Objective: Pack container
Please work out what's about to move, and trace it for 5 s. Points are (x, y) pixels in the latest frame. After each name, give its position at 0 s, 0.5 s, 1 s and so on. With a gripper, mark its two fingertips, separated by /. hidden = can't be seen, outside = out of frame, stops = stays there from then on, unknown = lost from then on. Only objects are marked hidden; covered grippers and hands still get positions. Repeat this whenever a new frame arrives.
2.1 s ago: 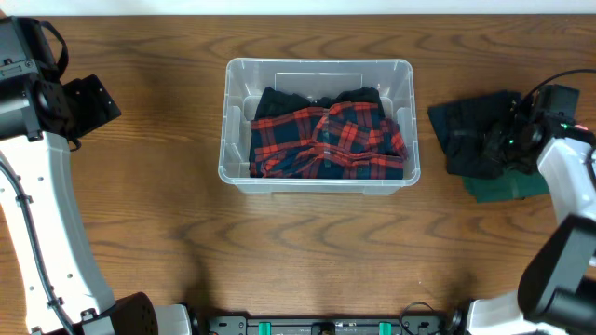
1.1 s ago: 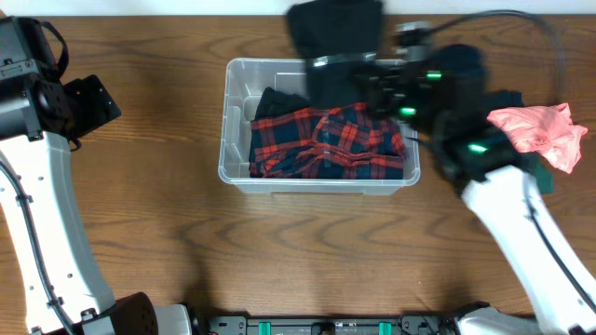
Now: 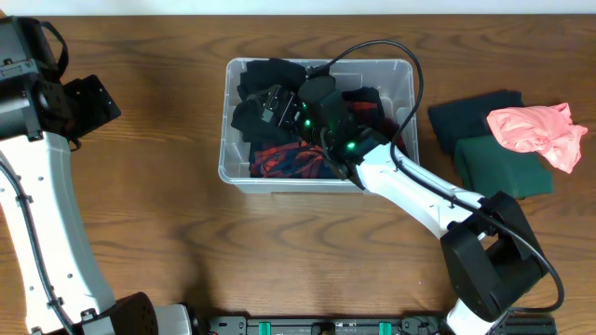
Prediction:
pink cloth: (539, 134) (539, 134) (539, 134) (539, 134) (539, 134) (538, 133) (537, 133) (534, 130) (529, 119) (524, 108) (502, 95)
robot's right gripper: (259, 94)/(293, 110) (255, 83)/(293, 80) (276, 92)/(276, 92) (280, 104)/(280, 104) (343, 61)/(394, 51) (506, 92)/(544, 126) (517, 111)/(543, 149) (513, 121)/(533, 152) (521, 130)/(528, 140) (521, 134)/(521, 134) (529, 85)/(529, 85)

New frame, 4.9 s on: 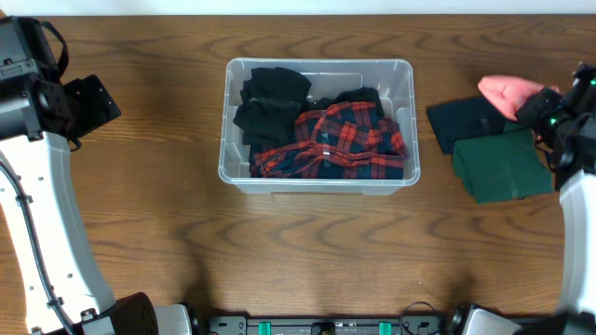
pink cloth: (520, 99) (430, 79) (346, 89) (361, 76) (359, 96) stops
robot's right gripper: (535, 94)/(535, 94) (431, 75)/(431, 75) (355, 83)/(355, 83) (366, 70)/(366, 70) (314, 94)/(355, 86) (355, 63)/(355, 63) (343, 100)/(343, 100) (339, 93)/(353, 92) (473, 98)/(519, 119) (530, 147)/(558, 184) (519, 168)/(543, 205)

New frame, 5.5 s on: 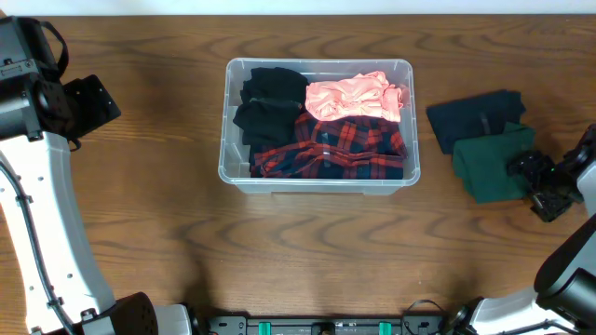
black folded garment: (271, 105) (271, 105) (271, 105) (271, 105) (271, 105) (271, 105) (271, 105) (271, 105) (271, 105) (274, 103) (288, 96)
pink cloth: (355, 98) (355, 98) (355, 98) (355, 98) (355, 98) (355, 98) (355, 98) (355, 98) (355, 98) (359, 96) (374, 93)
green folded garment: (496, 165) (491, 164) (485, 164) (492, 113) (392, 89) (299, 108) (263, 124) (259, 133) (258, 134) (261, 132) (276, 126)
clear plastic bin: (319, 126) (319, 126) (319, 126) (319, 126) (319, 126) (319, 126) (319, 126) (319, 126) (319, 126) (321, 124) (334, 119)
robot's right gripper: (512, 174)/(534, 206) (513, 174)/(523, 190) (511, 182)/(511, 183) (525, 109)/(526, 109) (413, 78)/(414, 78) (292, 102)/(292, 102) (258, 124)/(286, 115) (277, 103)/(278, 103) (247, 120)/(247, 120) (261, 127)/(261, 127) (279, 121)/(279, 121)

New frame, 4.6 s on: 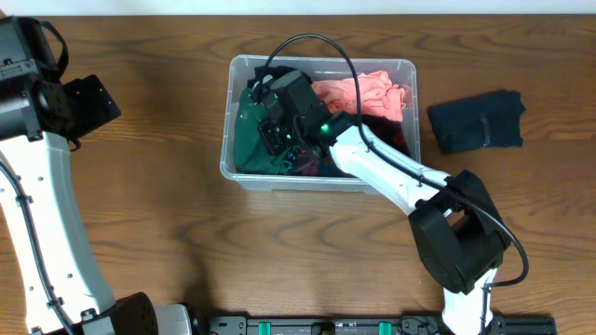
black folded garment: (275, 102) (292, 95) (294, 94) (297, 93) (293, 95) (282, 100) stops
pink cloth: (359, 96) (378, 92) (380, 92) (382, 92) (377, 94) (364, 98) stops
green folded garment: (262, 132) (279, 125) (281, 124) (283, 124) (279, 126) (270, 133) stops
clear plastic bin: (321, 124) (337, 118) (339, 117) (342, 116) (338, 119) (328, 125) stops
robot's right gripper: (264, 127)/(264, 127) (279, 122)/(279, 122) (260, 138)/(283, 123) (252, 141)/(276, 123) (246, 150)/(269, 131) (236, 165)/(257, 144) (240, 147)/(268, 122) (300, 106)/(334, 91) (419, 84)/(462, 95) (494, 106)/(530, 128) (507, 105)/(537, 129)

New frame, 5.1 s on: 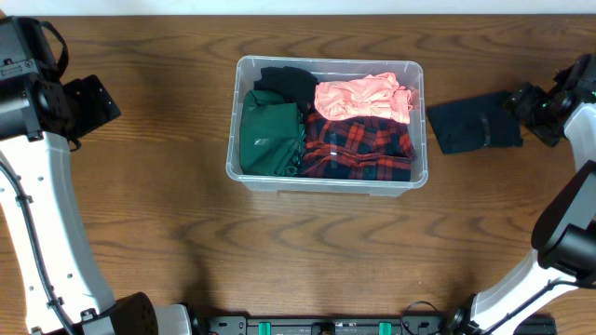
navy folded garment: (476, 122) (473, 122) (467, 123) (452, 125) (422, 123) (391, 122) (372, 127) (372, 137) stops
robot's right gripper: (507, 102)/(536, 126) (499, 115)/(512, 126) (493, 119)/(493, 119) (515, 90)/(515, 90) (496, 53)/(496, 53) (417, 78)/(417, 78) (385, 102)/(385, 102) (363, 80)/(405, 110) (382, 106)/(382, 106) (386, 133)/(386, 133) (385, 138)/(385, 138)

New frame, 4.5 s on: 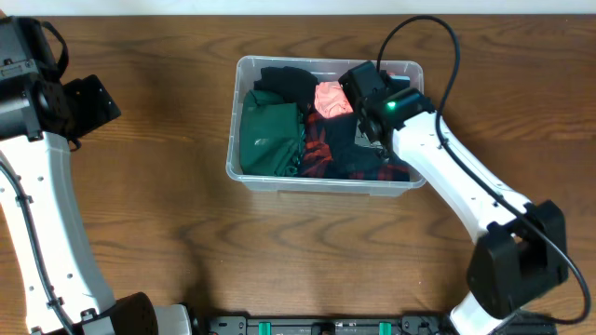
robot's right gripper: (387, 132)/(387, 132) (385, 138)/(385, 138) (396, 111)/(410, 114) (418, 120)/(418, 120) (401, 137)/(401, 137) (399, 129)/(409, 131) (406, 108)/(462, 119) (415, 138)/(472, 148) (451, 114)/(512, 111) (431, 177)/(483, 170) (425, 190)/(475, 184)

